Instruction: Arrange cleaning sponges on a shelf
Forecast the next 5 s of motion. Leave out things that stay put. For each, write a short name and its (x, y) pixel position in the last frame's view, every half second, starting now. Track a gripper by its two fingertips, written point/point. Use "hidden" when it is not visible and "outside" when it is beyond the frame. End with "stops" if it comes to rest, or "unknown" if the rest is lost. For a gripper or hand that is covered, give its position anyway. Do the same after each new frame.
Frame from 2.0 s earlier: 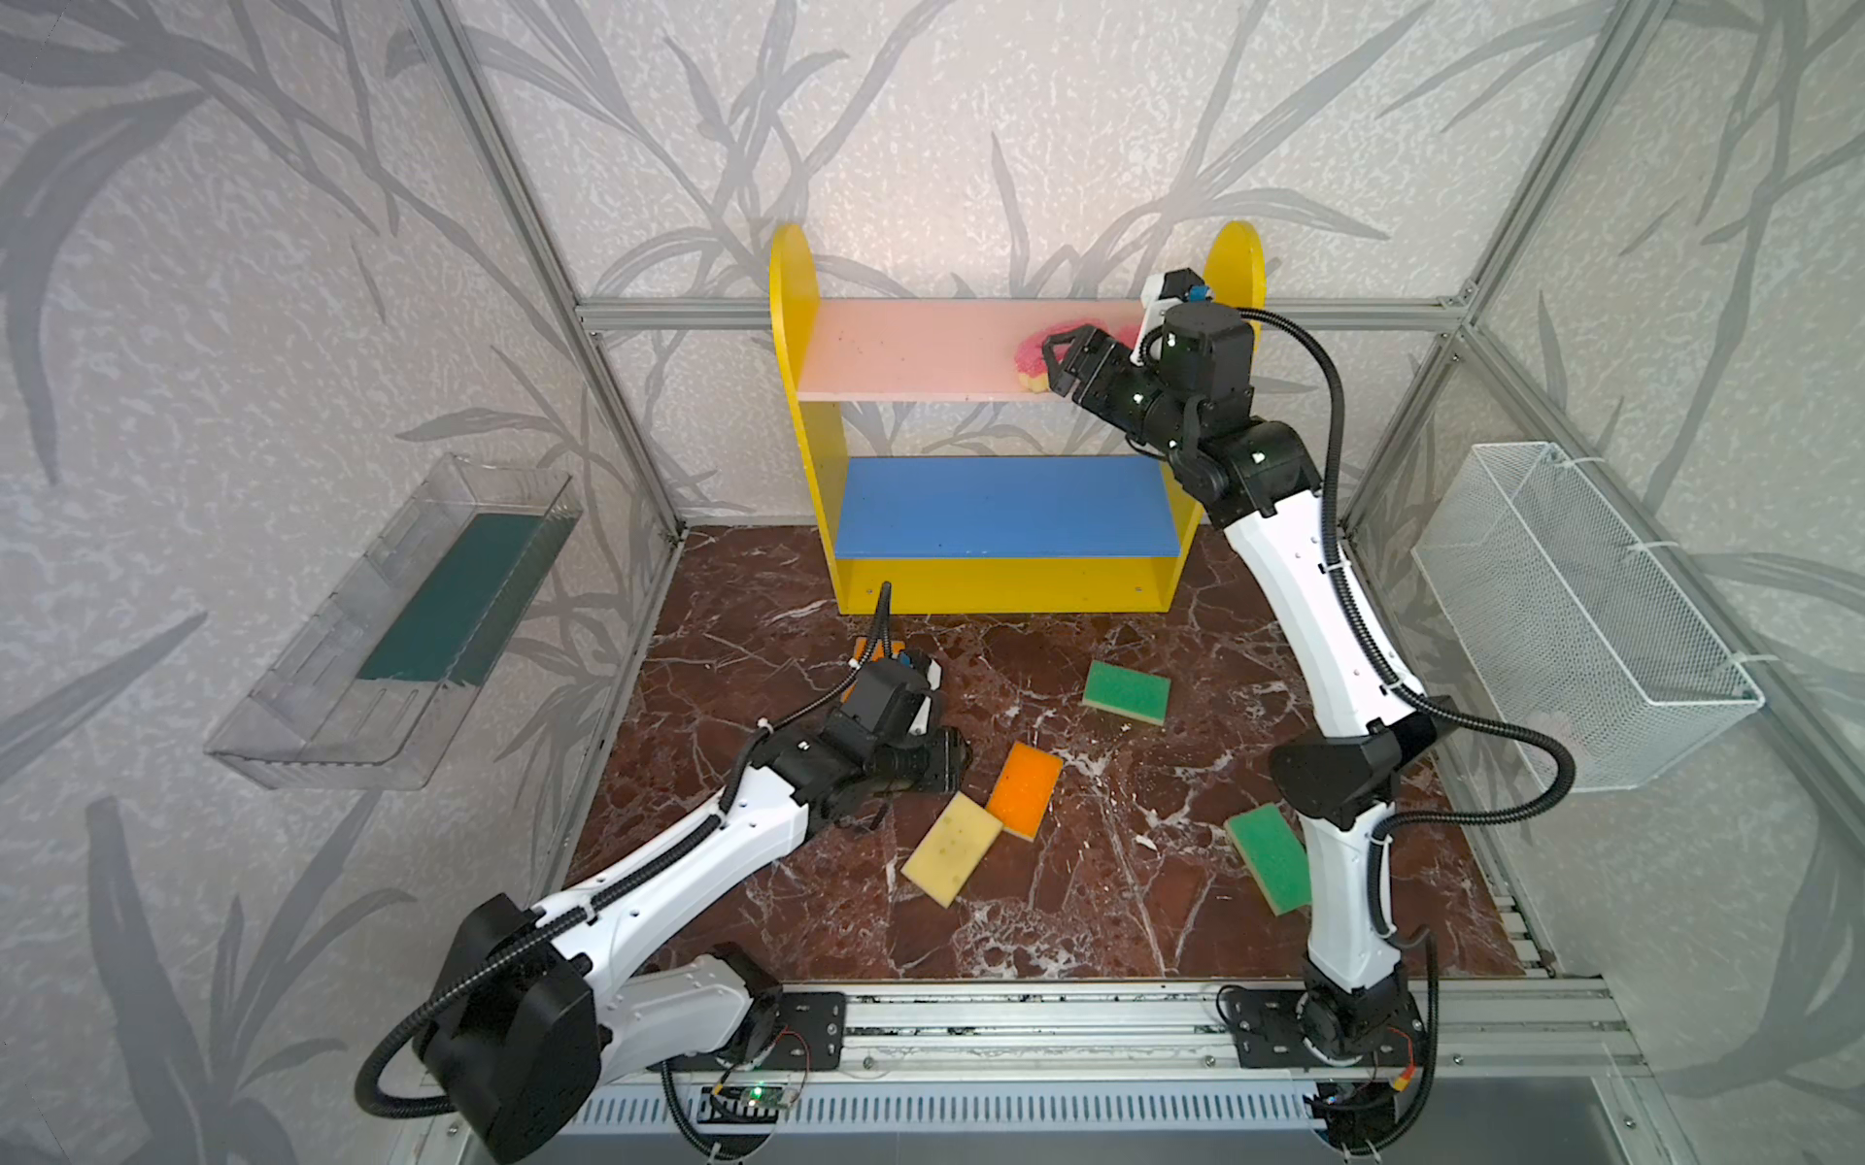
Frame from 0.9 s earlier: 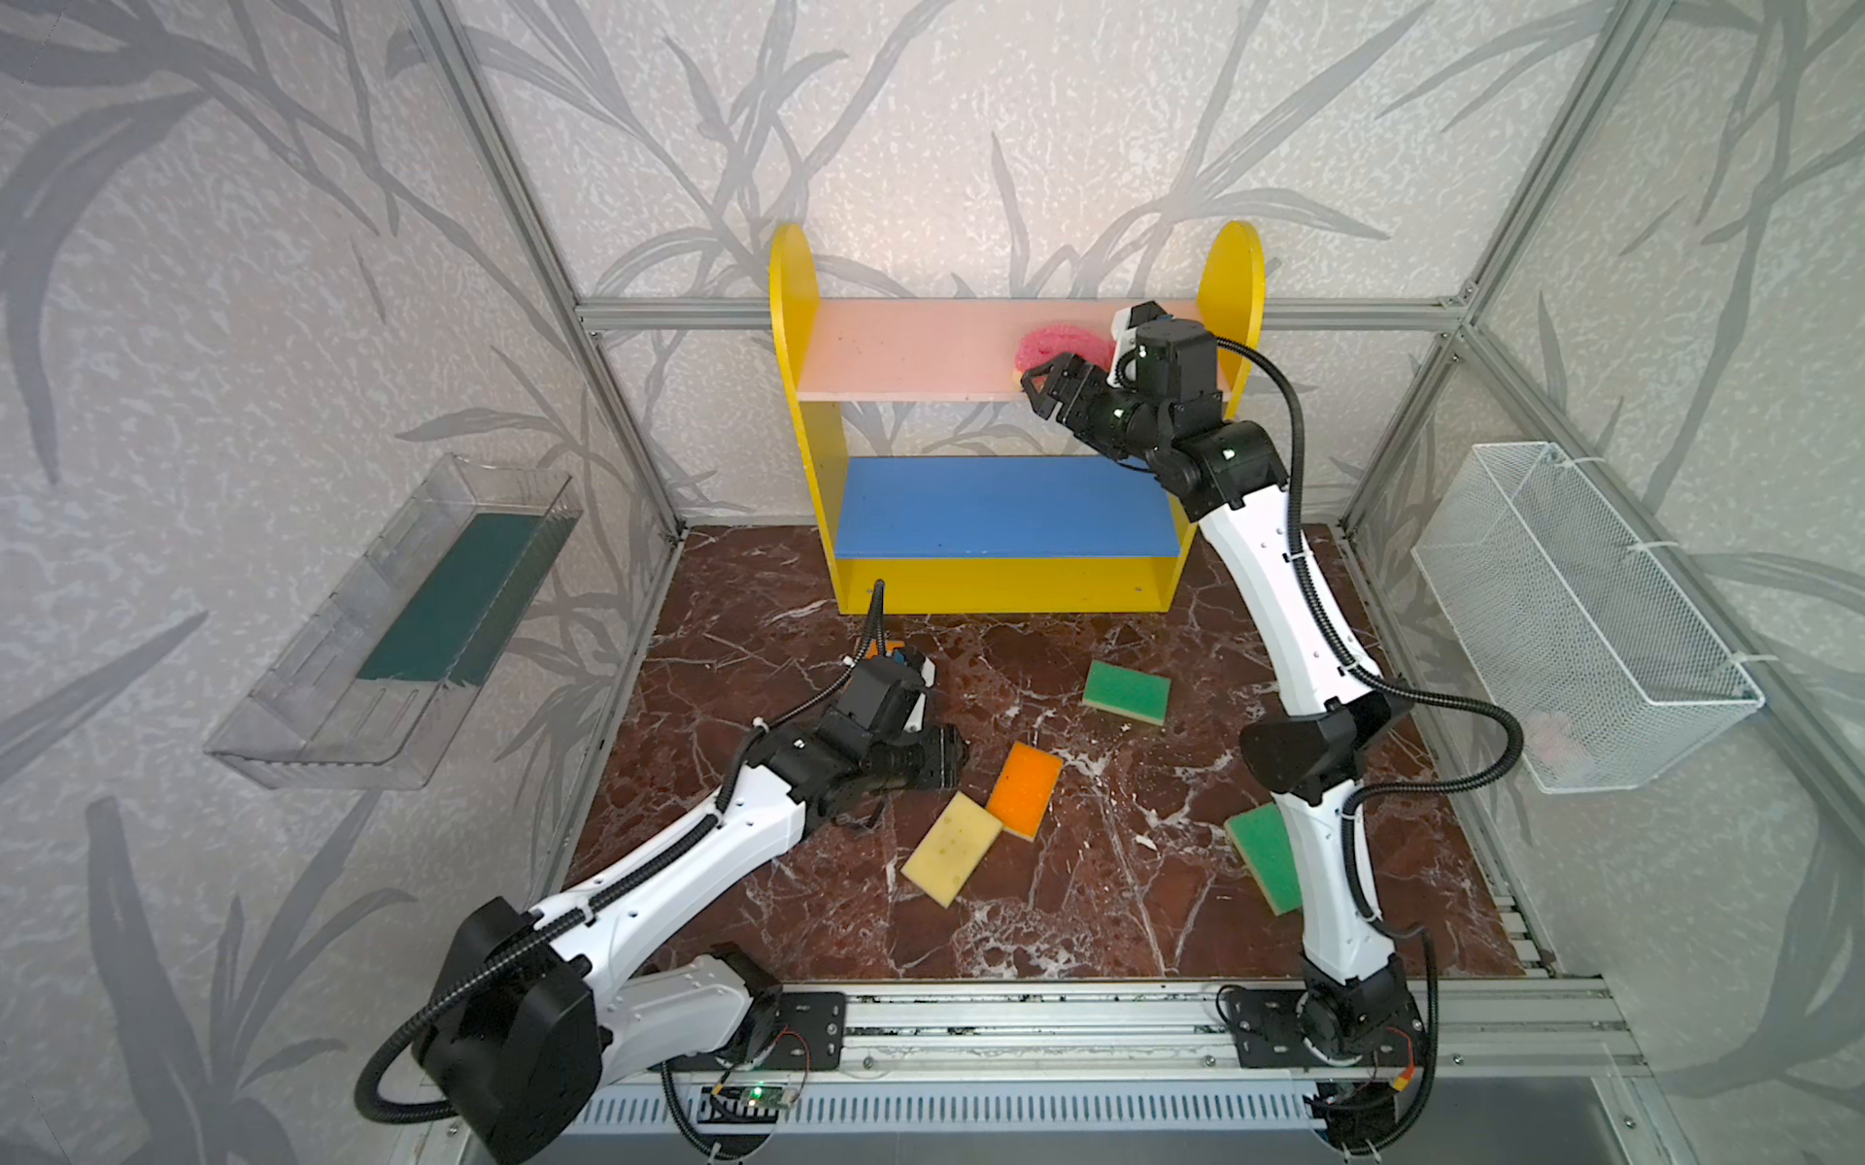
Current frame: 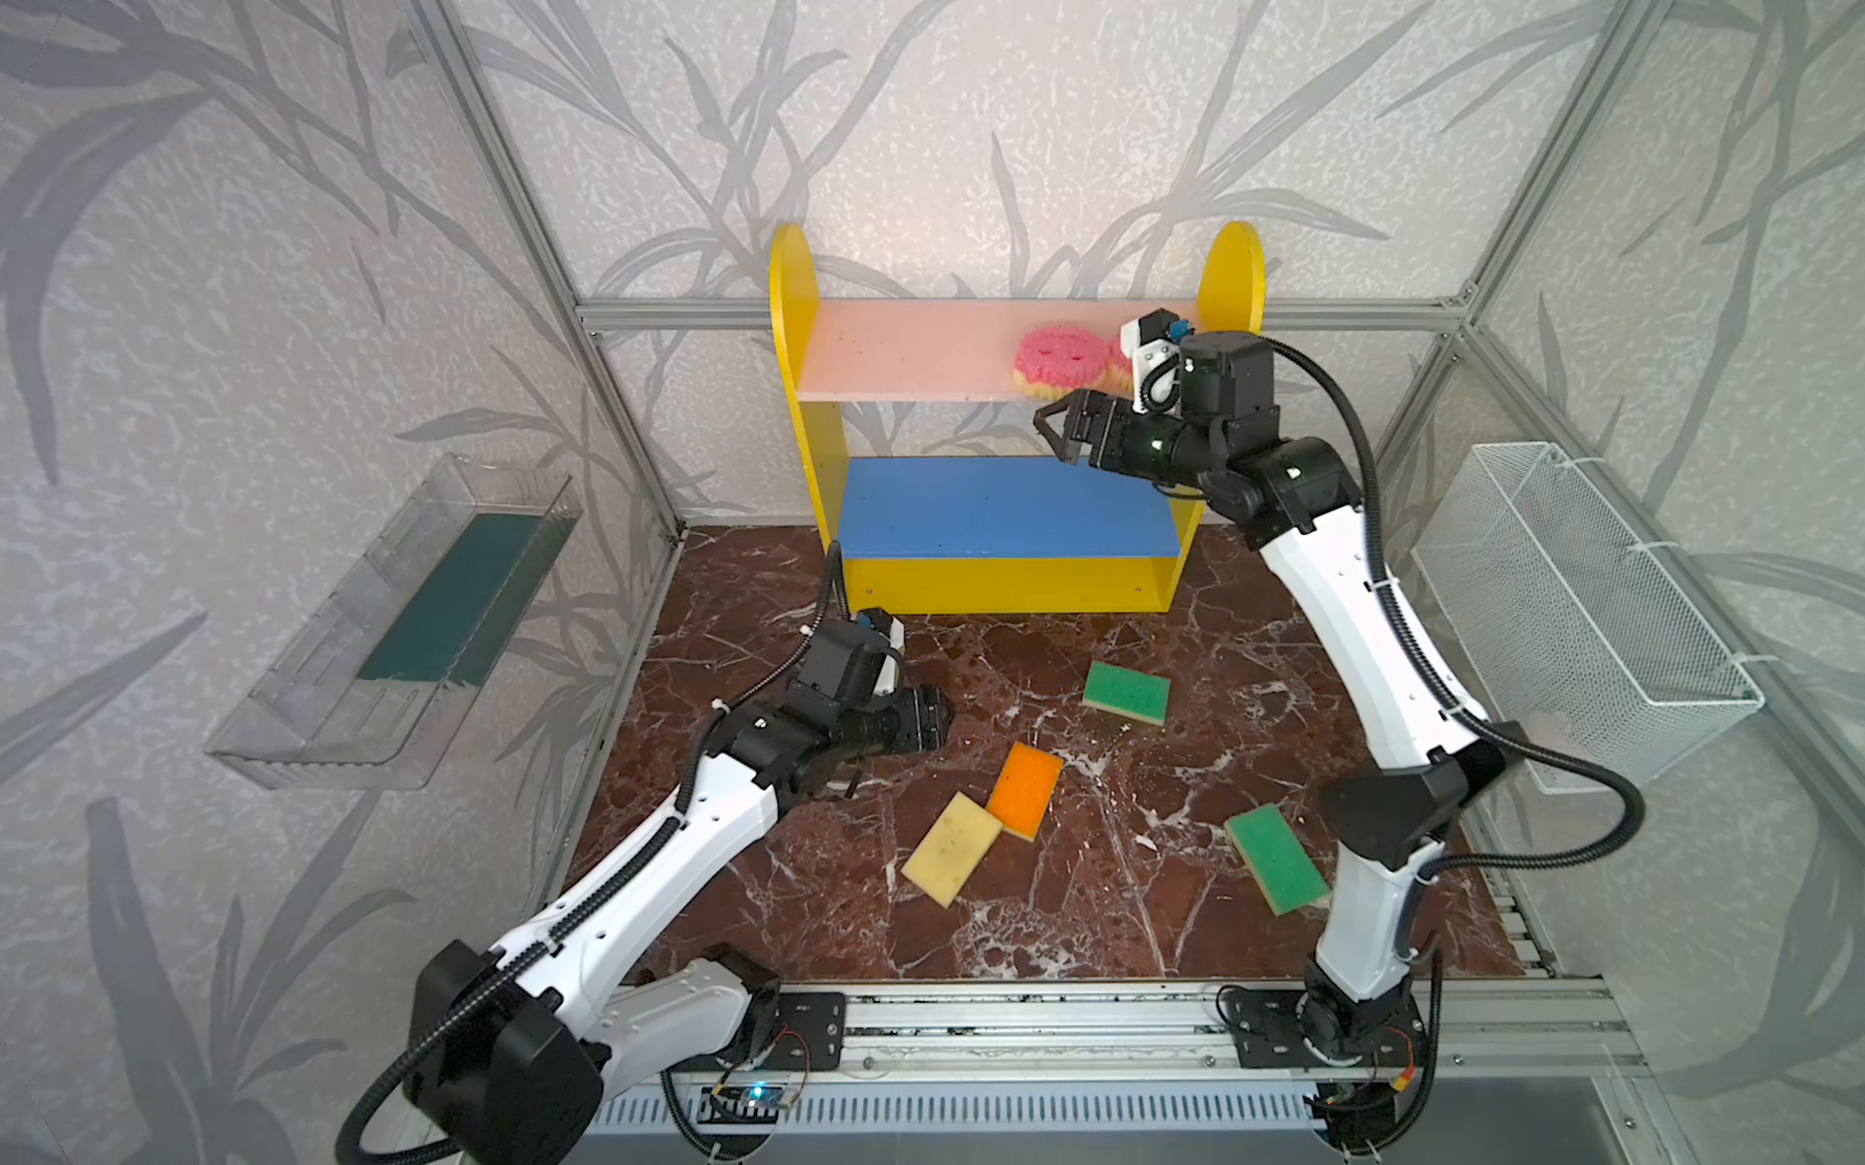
orange sponge with yellow underside: (950, 848) (950, 848) (950, 848) (950, 848) (950, 848) (950, 848) (953, 850) (972, 805) (991, 760) (1009, 633) (1036, 576)
robot's left gripper: (901, 715)/(955, 711) (892, 722)/(951, 718) (877, 797)/(937, 791) (876, 836)/(937, 832) (887, 845)/(949, 845) (914, 835)/(979, 851) (919, 837)/(981, 863) (936, 840)/(973, 855) (969, 764)/(1006, 770) (1016, 639)/(1033, 625) (1052, 580)/(1056, 565)
robot's right gripper: (1035, 418)/(1092, 431) (1131, 600)/(1190, 603) (1130, 735)/(1185, 743) (1124, 778)/(1176, 785) (1116, 777)/(1166, 784) (1113, 779)/(1164, 786) (1110, 780)/(1160, 786) (1111, 779)/(1161, 785) (1119, 741)/(1159, 752) (1096, 692)/(1117, 700) (1062, 629)/(1069, 638)

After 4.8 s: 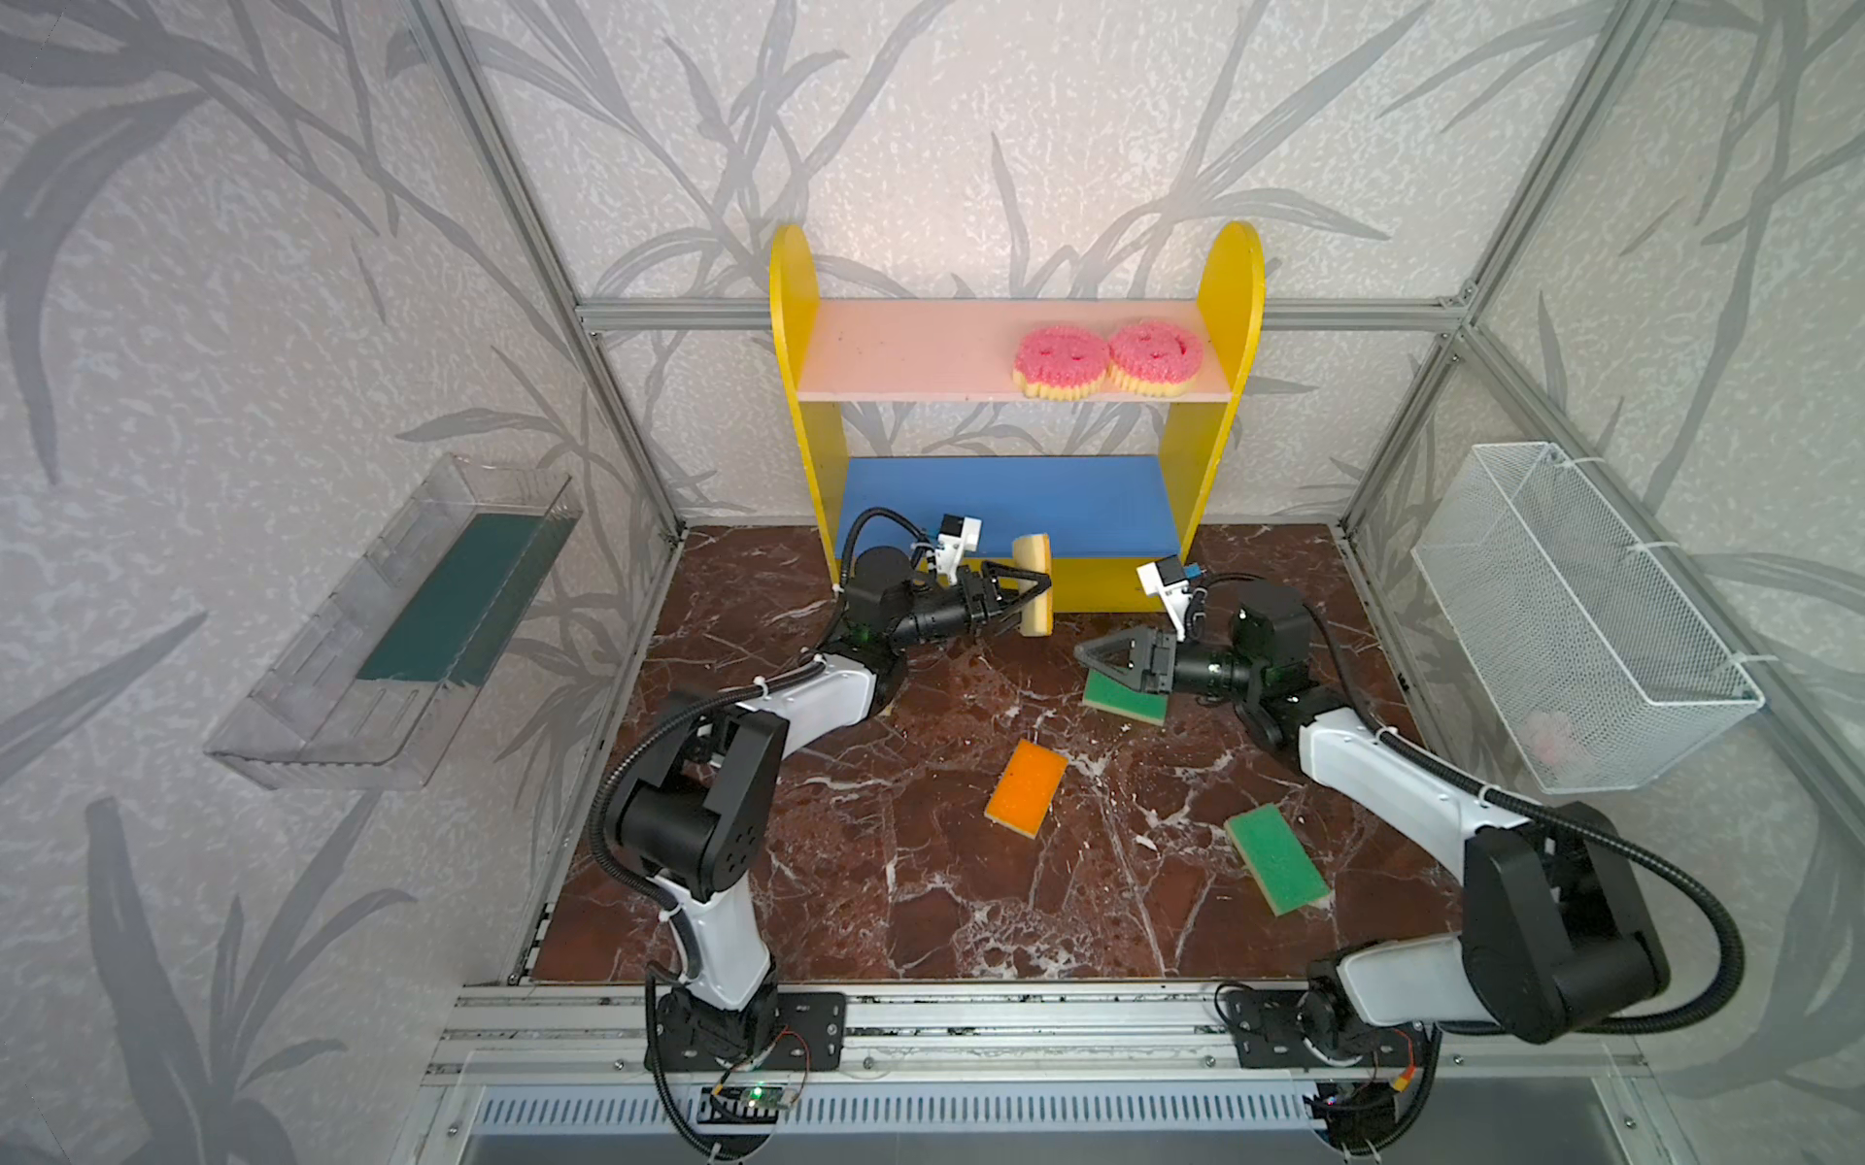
orange sponge with yellow underside: (1032, 585) (1043, 562) (1045, 558) (1046, 555) (1055, 571) (1087, 572) (1103, 532) (1104, 501) (1110, 491) (1121, 502) (1125, 507)
robot's left gripper: (1042, 600)/(1049, 584) (1056, 580)/(1058, 564) (1058, 576)/(1059, 559) (1058, 571)/(1059, 554) (1046, 581)/(1052, 551) (963, 633)/(1004, 616) (922, 707)/(984, 702) (910, 738)/(977, 740) stops
robot's right gripper: (1076, 651)/(1087, 657) (1050, 601)/(1052, 610) (1038, 589)/(1039, 599) (1036, 591)/(1036, 598) (1041, 608)/(1045, 614) (1074, 620)/(1098, 624) (1082, 559)/(1119, 562) (1082, 526)/(1124, 529) (1092, 530)/(1138, 532) (1102, 525)/(1151, 529) (1094, 525)/(1153, 529)

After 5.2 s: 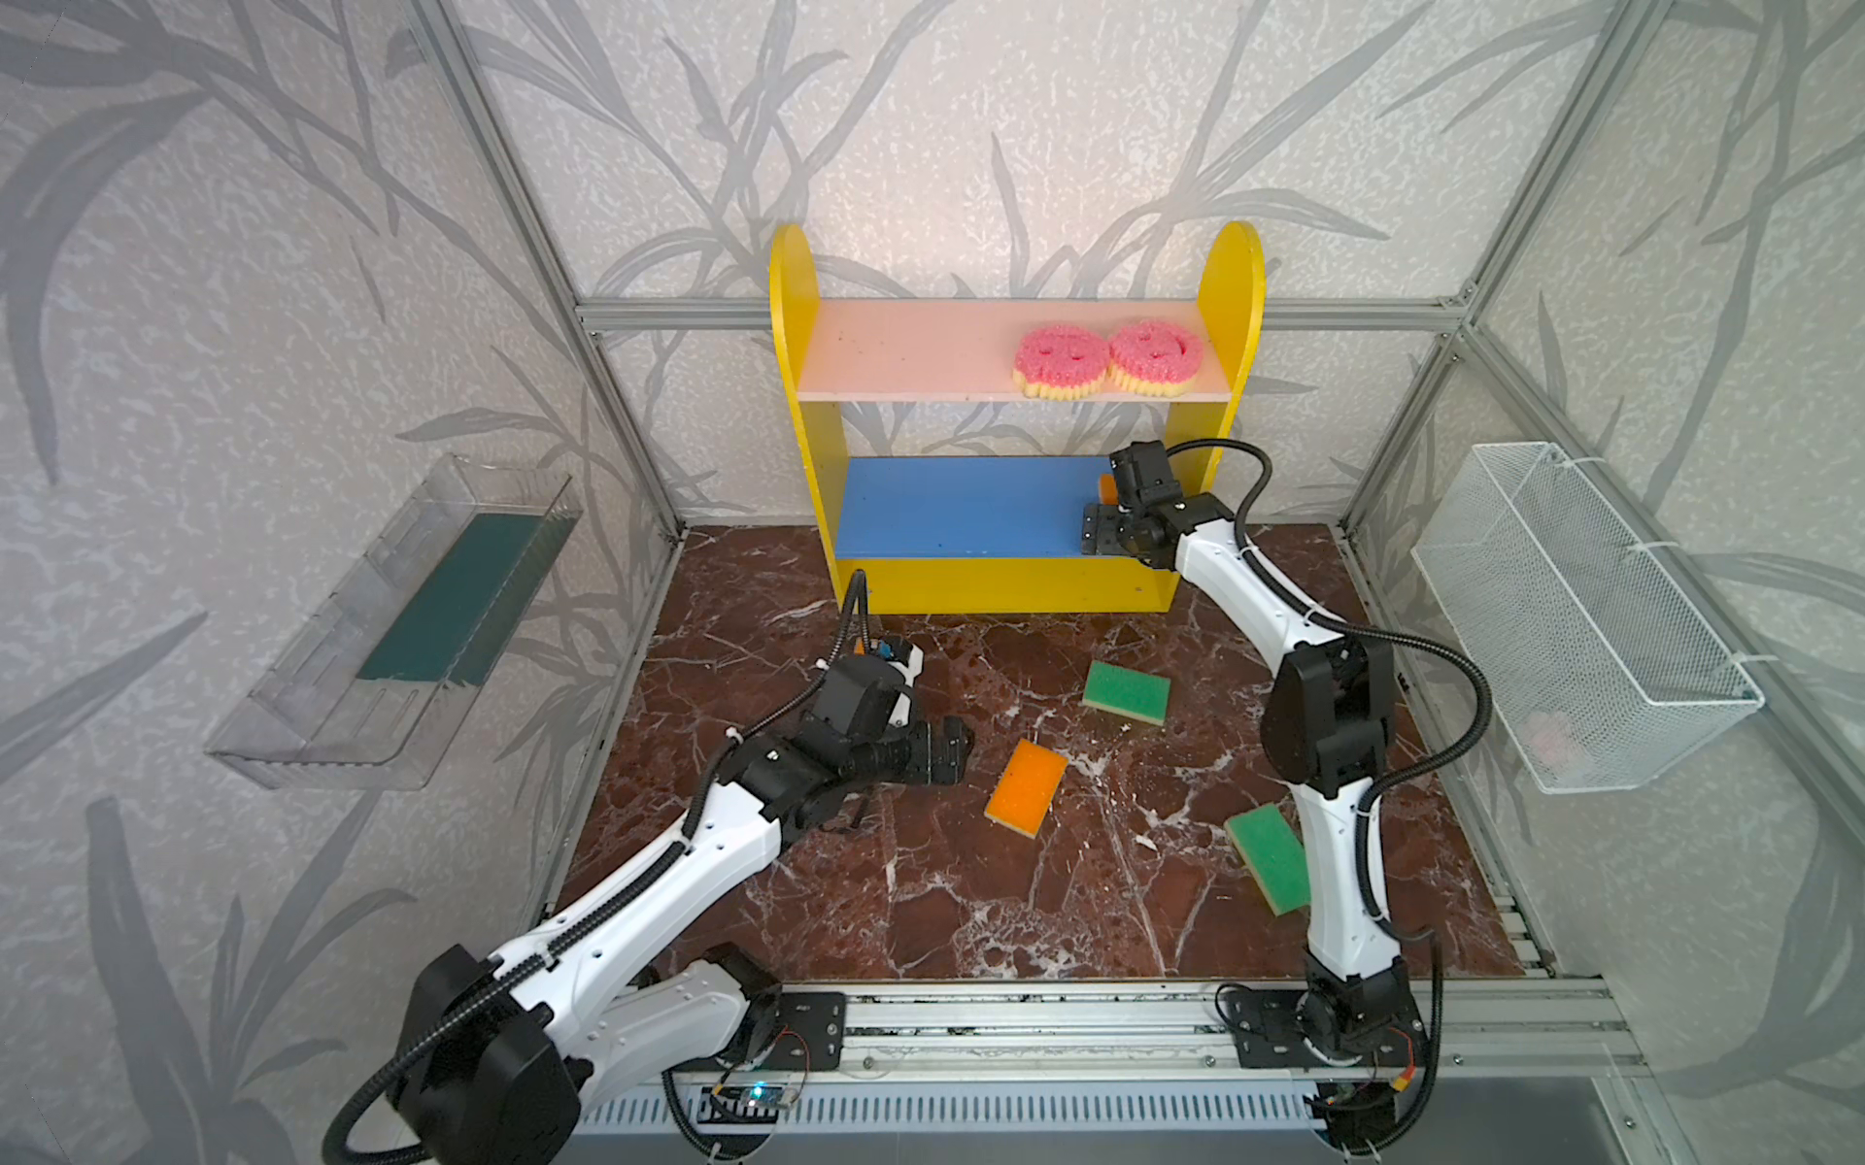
orange sponge: (1023, 789) (1023, 789) (1023, 789) (1026, 789) (1042, 785) (1051, 783) (1050, 783) (1065, 783) stops
robot's left gripper: (902, 733)/(972, 739) (896, 741)/(966, 753) (928, 760)/(997, 783) (978, 784)/(1034, 804) (1004, 800)/(1054, 813) (1042, 793)/(1092, 798) (1006, 793)/(1017, 792) (1029, 809)/(1039, 809) (1004, 805)/(1053, 804) (921, 798)/(987, 790) (896, 819)/(966, 812)
robot's right gripper: (1094, 529)/(1155, 534) (1113, 554)/(1177, 557) (1147, 651)/(1213, 656) (1159, 725)/(1222, 731) (1157, 742)/(1219, 749) (1159, 751)/(1221, 758) (1152, 761)/(1213, 767) (1152, 766)/(1214, 772) (1119, 798)/(1183, 794) (1067, 812)/(1137, 803) (1050, 821)/(1120, 813)

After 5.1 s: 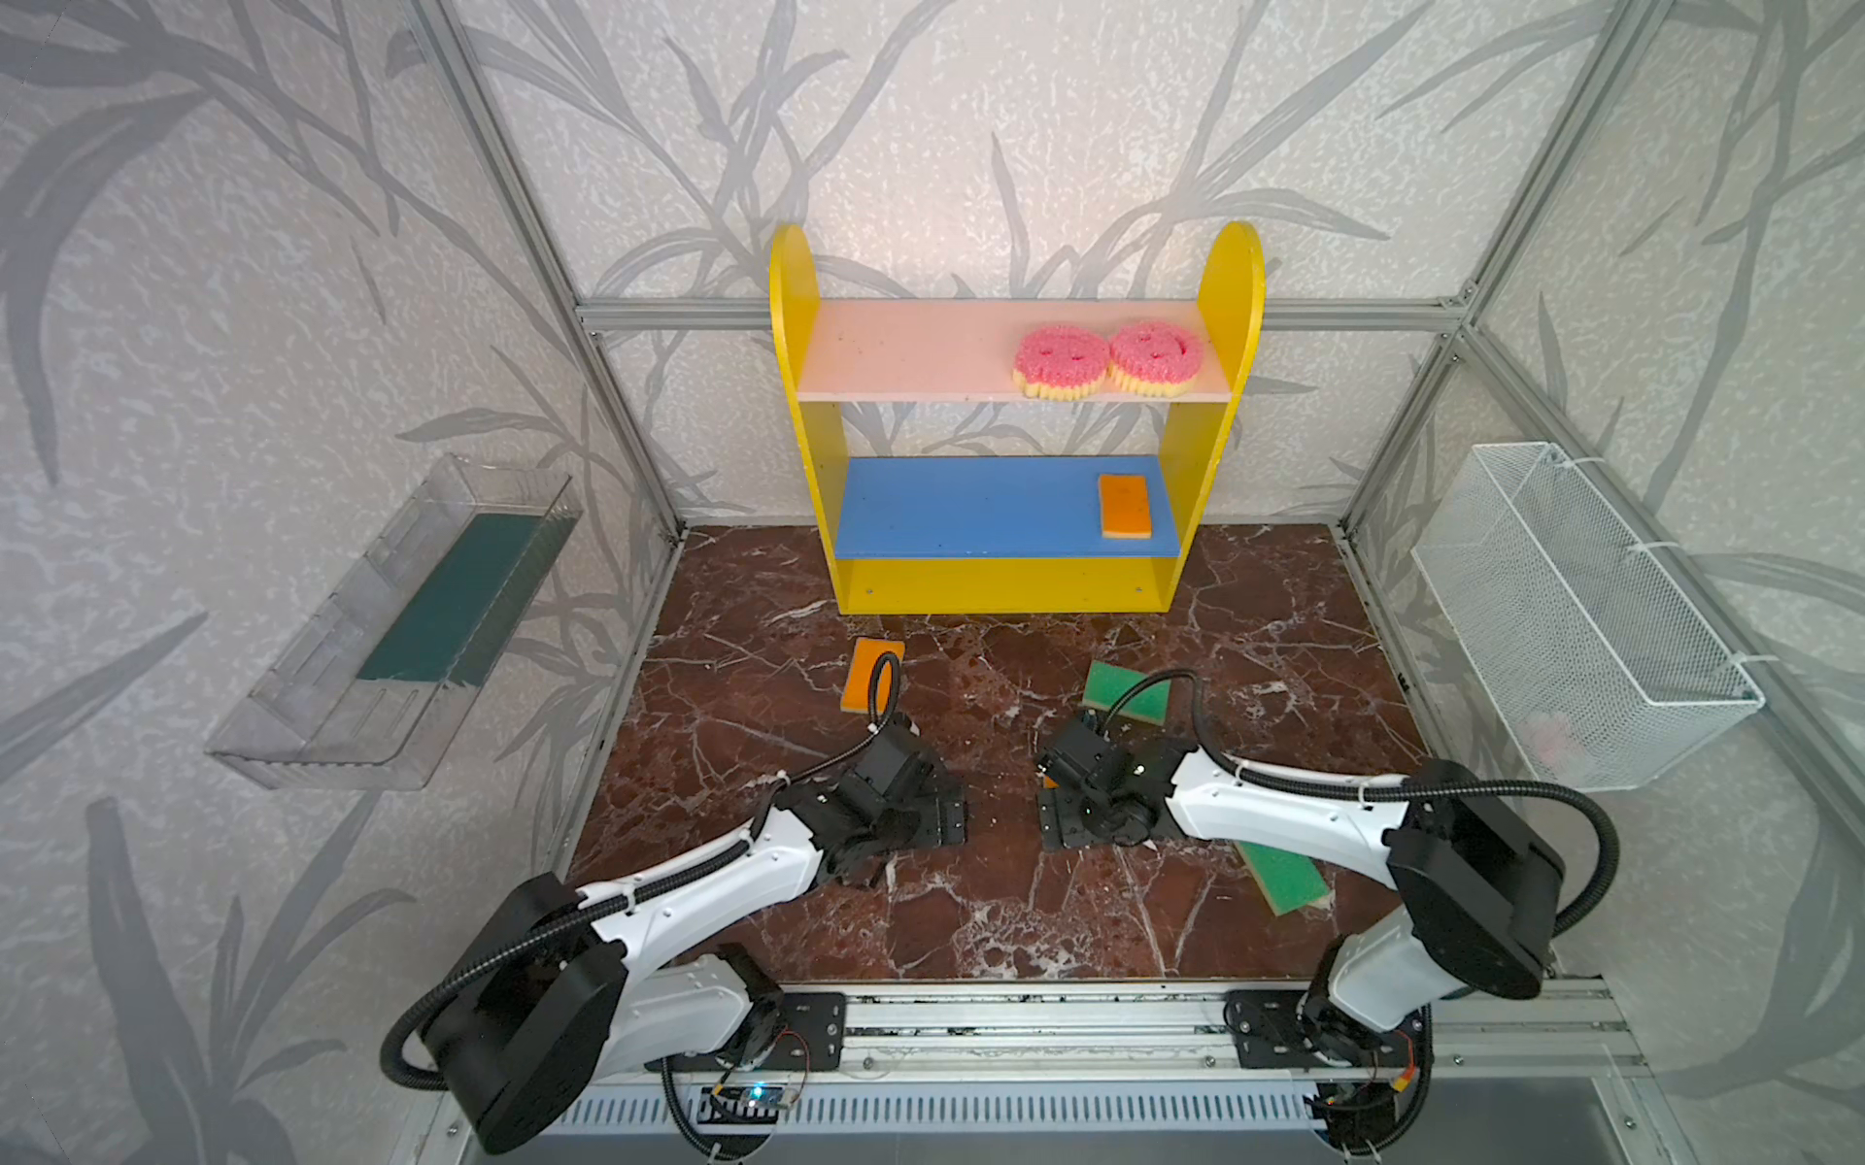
orange sponge: (1069, 786) hidden hidden hidden hidden (1097, 676) (1089, 562) (1064, 511) (1058, 497) (1060, 497) (1073, 508)
robot's left gripper: (895, 817)/(965, 810) (882, 821)/(952, 815) (883, 820)/(953, 814) (883, 821)/(953, 815) (885, 810)/(954, 804) (891, 775)/(963, 769) (886, 732)/(958, 725) (878, 716)/(949, 710) stops
robot's right gripper: (1049, 823)/(1119, 816) (1041, 828)/(1107, 820) (1050, 829)/(1098, 822) (1056, 828)/(1101, 821) (1066, 810)/(1115, 797) (1086, 728)/(1136, 714) (1073, 607)/(1121, 597) (1048, 558)/(1092, 548) (1035, 540)/(1079, 532) (1038, 534)/(1081, 526) (1050, 529)/(1095, 523)

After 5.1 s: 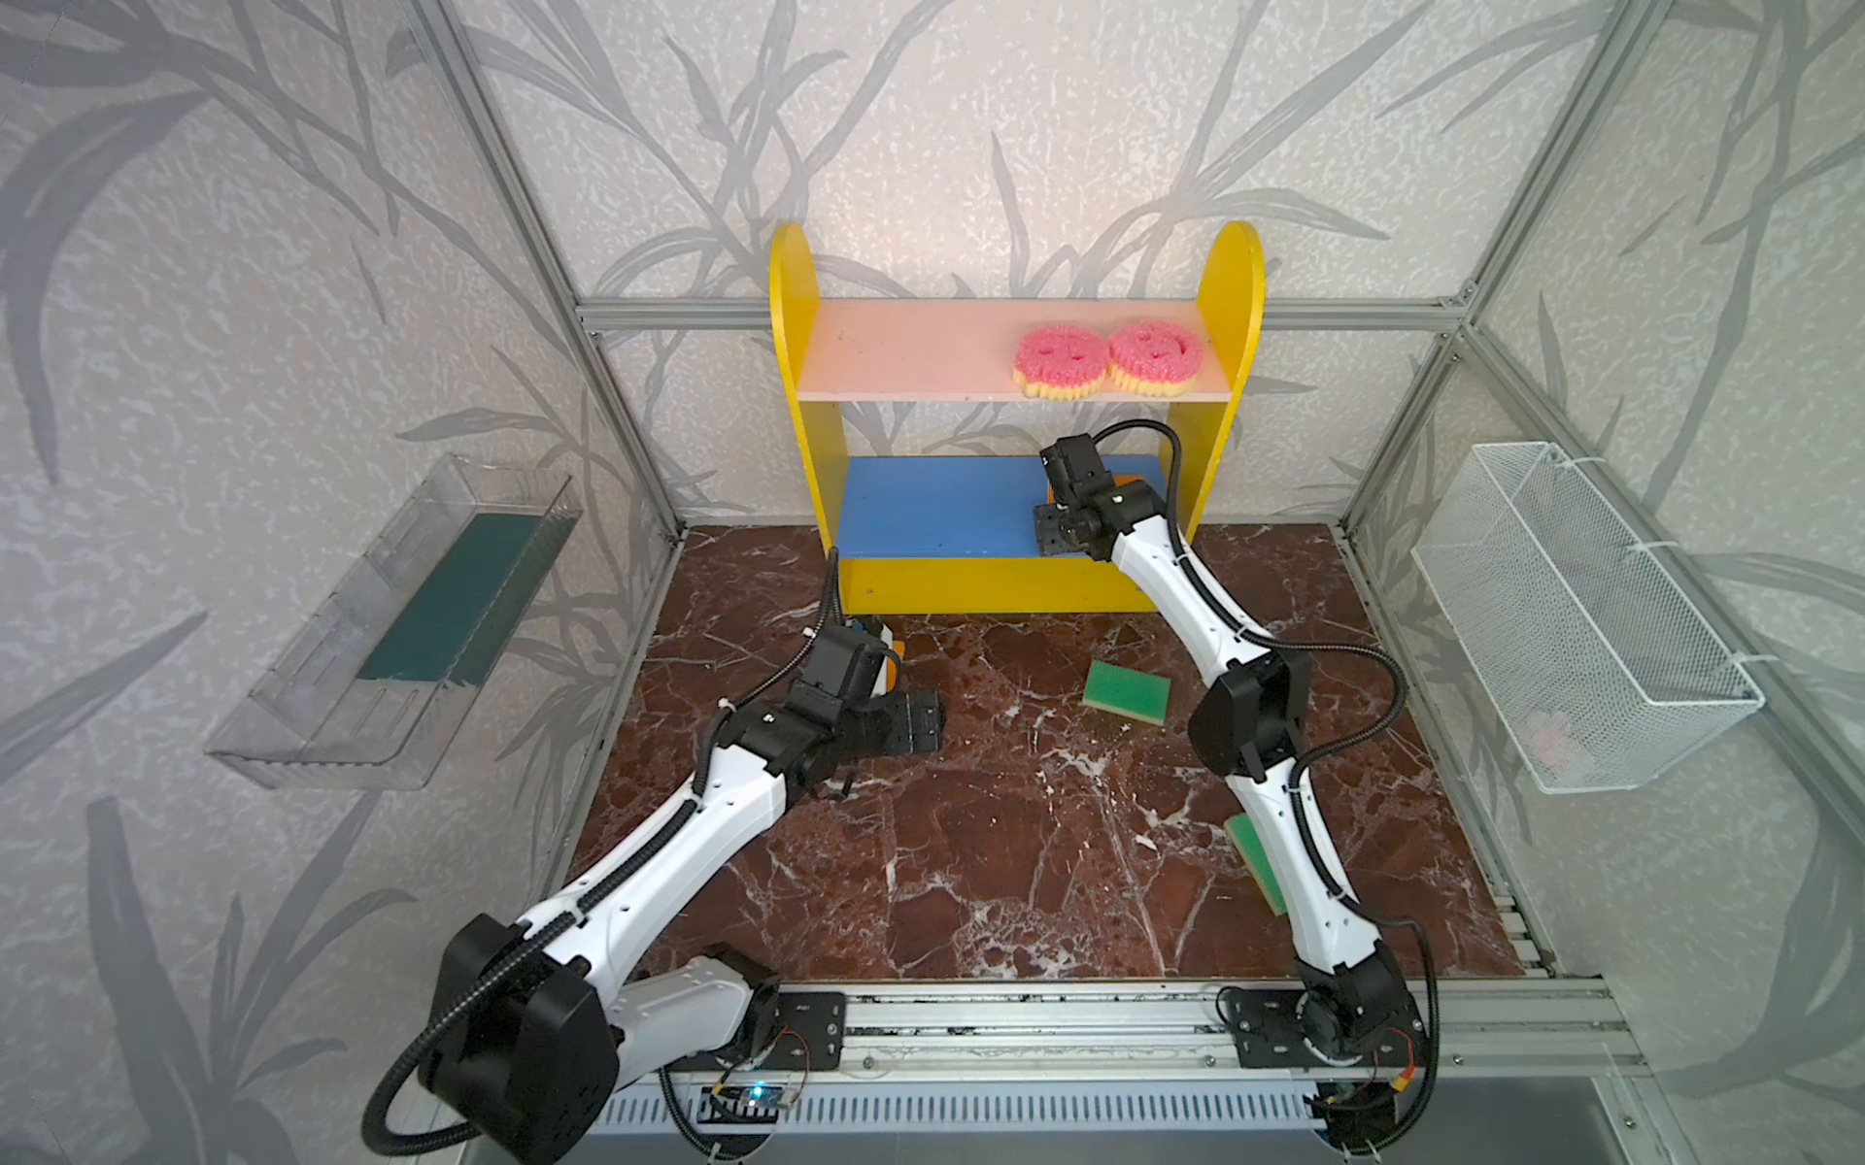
orange sponge: (871, 676) (871, 676) (871, 676) (871, 676) (871, 676) (871, 676) (871, 676) (871, 676) (874, 676) (896, 683) (921, 693)
robot's left gripper: (872, 719)/(942, 714) (873, 720)/(944, 715) (858, 721)/(930, 714) (846, 724)/(919, 714) (831, 720)/(906, 709) (832, 697)/(905, 692) (821, 702)/(891, 703) (831, 700)/(897, 704) (842, 695)/(889, 697) (862, 698)/(897, 696) (928, 753)/(968, 751)
robot's right gripper: (1050, 529)/(1095, 523) (1044, 530)/(1101, 523) (1040, 532)/(1106, 521) (1051, 524)/(1122, 511) (1070, 536)/(1143, 521) (1114, 613)/(1189, 602) (1138, 697)/(1202, 694) (1124, 703)/(1183, 703) (1125, 704)/(1184, 704) (1129, 705)/(1189, 706) (1145, 721)/(1206, 724)

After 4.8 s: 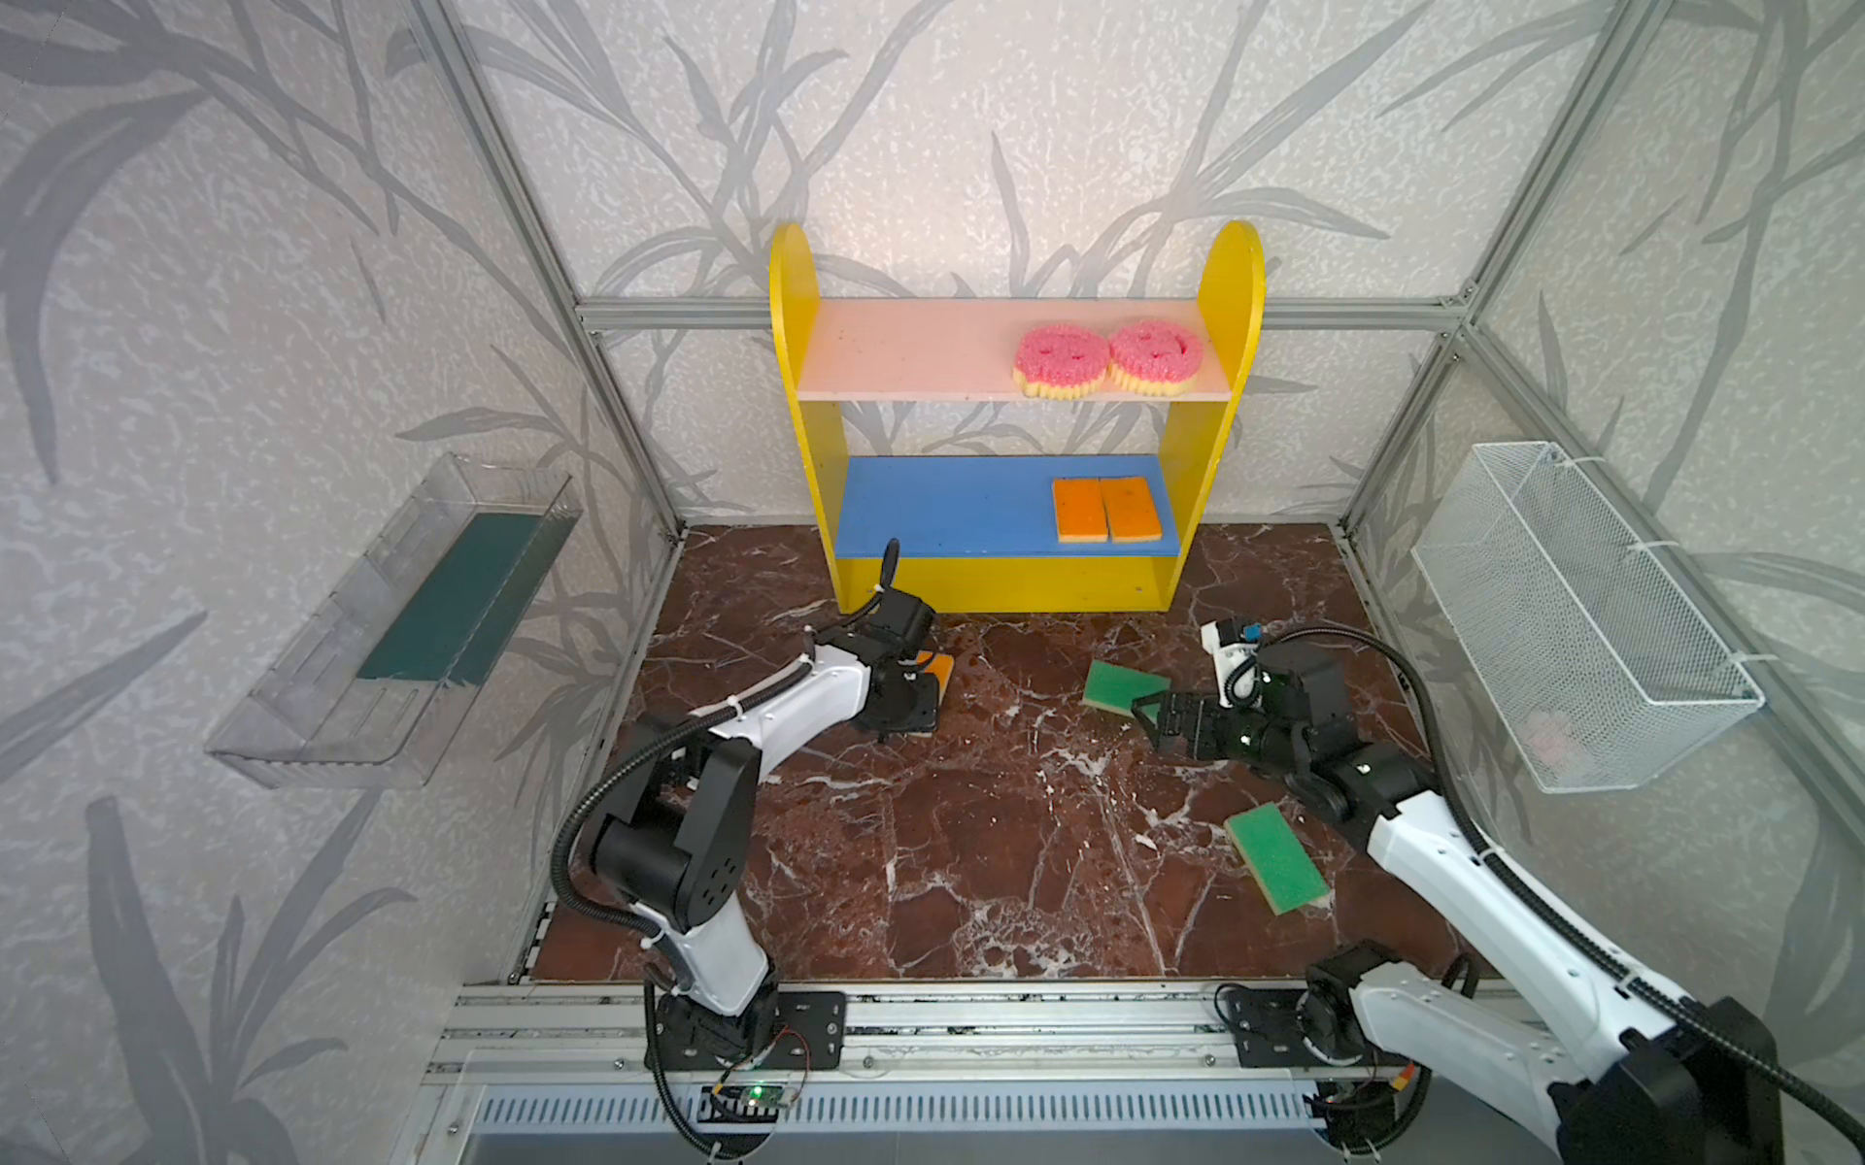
orange sponge: (921, 693) hidden (988, 751) (988, 751) hidden (988, 751) hidden hidden hidden hidden hidden
robot's left gripper: (894, 719)/(932, 718) (951, 772)/(996, 768) (961, 756)/(1030, 747) (892, 770)/(962, 751) (845, 770)/(908, 736) (809, 786)/(874, 744) (811, 789)/(873, 745) (808, 788)/(869, 744) (809, 788)/(869, 743) (812, 786)/(870, 740) (829, 769)/(886, 731)
robot's right gripper: (1135, 707)/(1195, 707) (1154, 735)/(1216, 739) (1147, 750)/(1209, 751) (1064, 794)/(1135, 778) (950, 781)/(1025, 771) (942, 785)/(1014, 781) (953, 782)/(1022, 781) (948, 765)/(1018, 766) (956, 766)/(1020, 766) (974, 769)/(1023, 767) (1003, 764)/(1050, 757)

